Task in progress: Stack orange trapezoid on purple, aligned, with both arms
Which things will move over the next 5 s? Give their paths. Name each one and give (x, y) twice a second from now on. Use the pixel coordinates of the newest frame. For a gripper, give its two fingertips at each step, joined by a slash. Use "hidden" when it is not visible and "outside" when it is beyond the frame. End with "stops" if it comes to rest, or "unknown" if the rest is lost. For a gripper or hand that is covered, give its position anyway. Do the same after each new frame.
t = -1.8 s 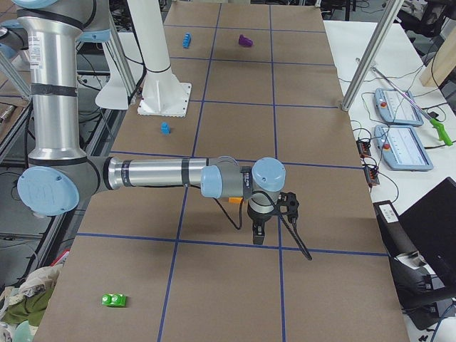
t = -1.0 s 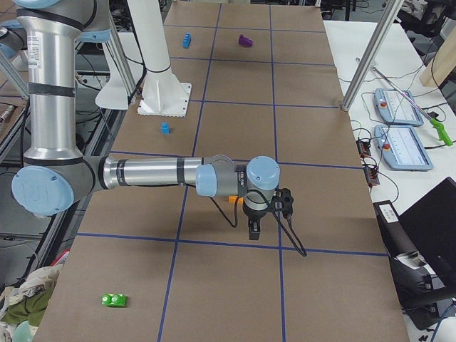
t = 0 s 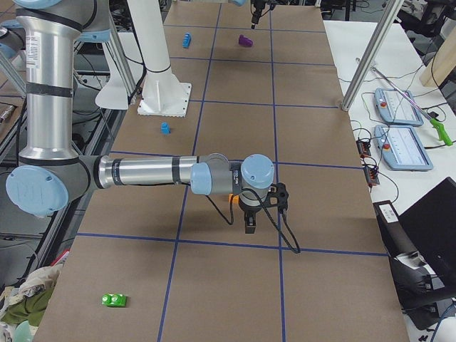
purple trapezoid block: (245, 41) (245, 41) (245, 41) (245, 41) (245, 41) (249, 46) (252, 54) (247, 80) (245, 96) (244, 99) (243, 100)
robot's left gripper: (255, 24)/(252, 29) (250, 32)/(246, 38) (246, 37)/(242, 42) (244, 37)/(240, 43) (243, 39)/(239, 44) (243, 42)/(242, 44) (246, 55)/(246, 57) (239, 84)/(239, 88) (240, 97)/(239, 101) stops

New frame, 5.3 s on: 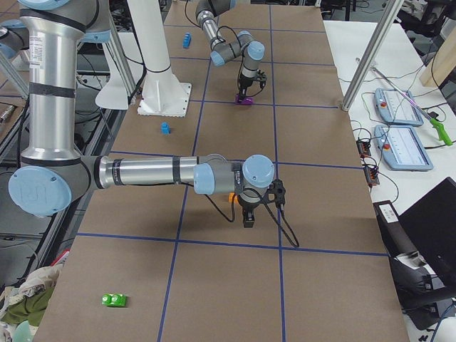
orange trapezoid block: (237, 197) (237, 197) (237, 197) (237, 197) (237, 197) (237, 197) (237, 197) (237, 197) (239, 189) (244, 171) (249, 154)
robot's left gripper: (238, 99)/(238, 103) (238, 100)/(238, 103) (238, 99)/(238, 104) (244, 90)/(243, 99) (251, 74)/(251, 83) (251, 72)/(252, 81) (251, 72)/(252, 81) (251, 72)/(252, 81) (251, 72)/(251, 81) (251, 72)/(252, 81) (249, 64)/(249, 72)
robot's right gripper: (244, 198)/(246, 221) (244, 198)/(246, 221) (244, 198)/(246, 221) (243, 194)/(246, 217) (244, 184)/(245, 205) (241, 181)/(241, 200) (236, 183)/(234, 201) (233, 188)/(232, 205) (232, 192)/(231, 206) (237, 187)/(236, 194) (245, 159)/(245, 166)

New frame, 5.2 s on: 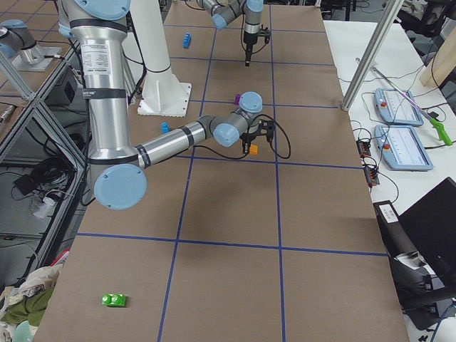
orange trapezoid block: (251, 148) (243, 109) (242, 100) (242, 95) (242, 92) (242, 93) (242, 93) (242, 94) stops
robot's left gripper: (247, 59)/(246, 67) (247, 45)/(244, 53) stops
robot's right gripper: (246, 147)/(245, 154) (239, 107)/(239, 112) (234, 88)/(234, 93) (237, 91)/(236, 95) (238, 93)/(238, 97) (237, 93)/(237, 97) (237, 93)/(237, 97) (237, 95)/(237, 99) stops

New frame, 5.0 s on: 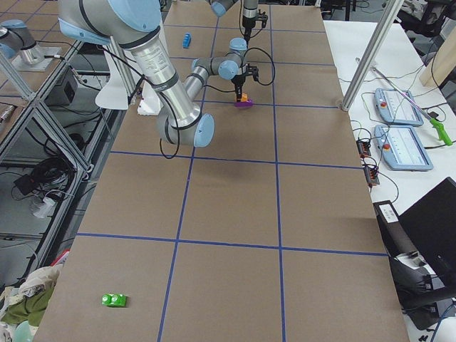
robot's left gripper: (247, 41)/(245, 49) (247, 41)/(245, 49) (247, 41)/(245, 49) (250, 35)/(247, 43) (259, 16)/(255, 22) (265, 2)/(261, 7) outside/(260, 1) outside outside/(260, 0) outside/(255, 1) outside
robot's right gripper: (238, 98)/(238, 102) (237, 96)/(238, 103) (240, 88)/(241, 99) (243, 94)/(243, 107) (251, 128)/(253, 143) (252, 173)/(255, 193) (246, 204)/(247, 228) (244, 207)/(245, 231) (249, 204)/(251, 228) (251, 202)/(253, 226) (246, 205)/(248, 229)

